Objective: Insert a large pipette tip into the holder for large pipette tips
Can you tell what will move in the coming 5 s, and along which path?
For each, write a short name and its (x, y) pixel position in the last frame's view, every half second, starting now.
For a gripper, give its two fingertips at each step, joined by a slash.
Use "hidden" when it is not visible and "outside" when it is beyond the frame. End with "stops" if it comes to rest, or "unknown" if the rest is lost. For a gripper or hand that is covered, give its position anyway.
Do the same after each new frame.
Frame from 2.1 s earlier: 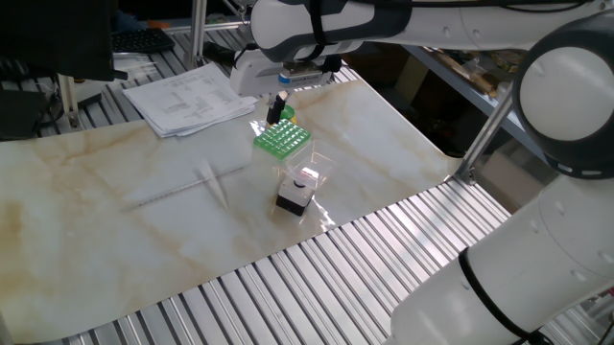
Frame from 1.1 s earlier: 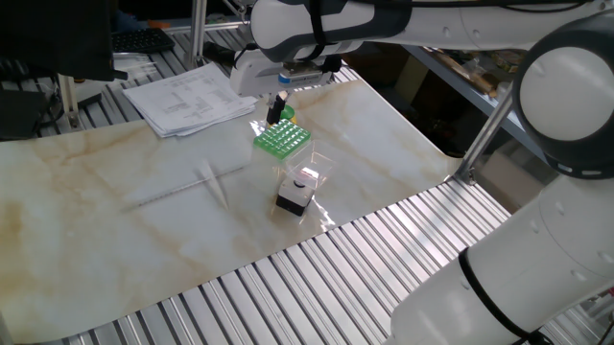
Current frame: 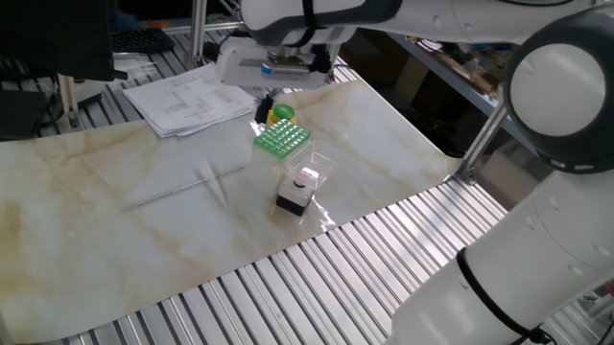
robot gripper: (258, 121)/(262, 122) (245, 114)/(249, 115) (232, 110)/(237, 111) (224, 109)/(228, 109) (224, 109)/(228, 109) (224, 110)/(229, 110) (222, 111)/(228, 111) (218, 113)/(223, 113) (212, 119)/(216, 119) (206, 126)/(211, 126) (204, 132)/(209, 132)

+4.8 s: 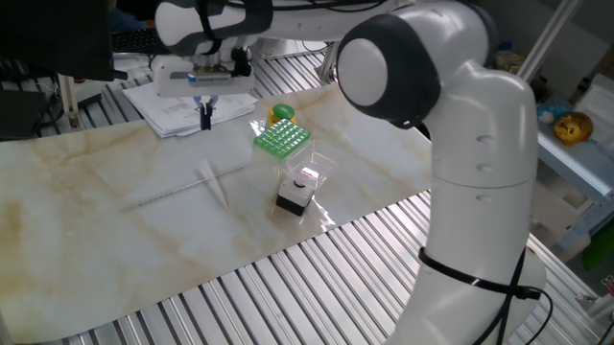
robot gripper: (203, 129)/(208, 129) (206, 137)/(211, 136) (206, 149)/(210, 148) (205, 156)/(210, 156) (205, 159)/(210, 159) (205, 161)/(210, 161) (205, 161)/(210, 161) (202, 162)/(213, 160) (194, 163)/(221, 159) (189, 164)/(225, 158) (189, 167)/(225, 160)

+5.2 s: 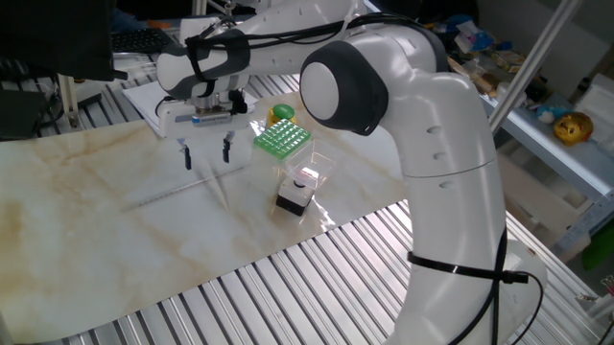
robot gripper: (189, 169)/(225, 161) (189, 169)/(225, 162) (189, 170)/(225, 163) (189, 171)/(224, 163) (191, 171)/(222, 165) (193, 171)/(220, 166) (195, 172)/(218, 167) (197, 172)/(217, 168) (200, 172)/(215, 170) stops

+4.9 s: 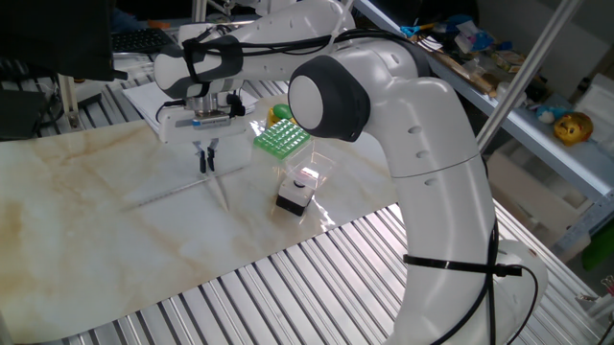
large translucent pipette tip: (214, 183) (215, 176) (216, 162) (217, 151) (223, 137) (232, 117) (239, 101) (251, 85) (263, 73) (266, 68) (273, 66)
robot gripper: (203, 172)/(212, 170) (203, 164)/(212, 162) (204, 151)/(213, 149) (207, 139)/(216, 137) (214, 126)/(223, 124) (224, 107)/(234, 106) (233, 93)/(242, 92) (244, 76)/(254, 76) (256, 62)/(265, 62) (259, 56)/(269, 57) (265, 51)/(274, 51)

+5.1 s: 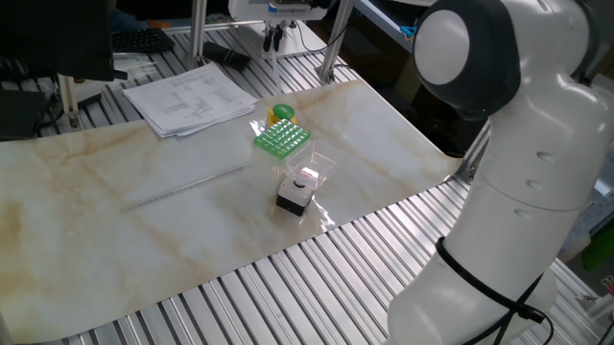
large translucent pipette tip: (274, 66) (275, 66) (275, 66) (275, 66) (275, 66) (278, 63) (285, 59) (295, 59) (295, 65) (292, 70) (289, 76)
robot gripper: (267, 50)/(275, 50) (267, 51)/(277, 51) (268, 51)/(277, 51) (268, 50)/(277, 50) (268, 49)/(278, 49) (271, 45)/(281, 45) (278, 38)/(288, 38) (289, 39)/(298, 39) (290, 45)/(299, 46) (288, 50)/(297, 51) (285, 55)/(294, 56)

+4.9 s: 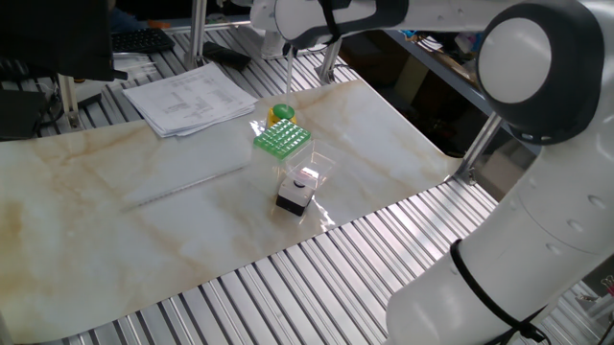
large translucent pipette tip: (289, 75) (289, 80) (289, 84) (287, 90) (285, 95) (284, 97) (283, 101) (283, 103) (284, 106) stops
robot gripper: (285, 55)/(294, 56) (286, 58)/(295, 59) (286, 62)/(295, 63) (284, 66)/(293, 68) (282, 71)/(292, 73) (282, 72)/(291, 75) (281, 74)/(291, 77) (281, 78)/(291, 81) (282, 81)/(291, 84) (281, 84)/(291, 87) (281, 87)/(291, 90)

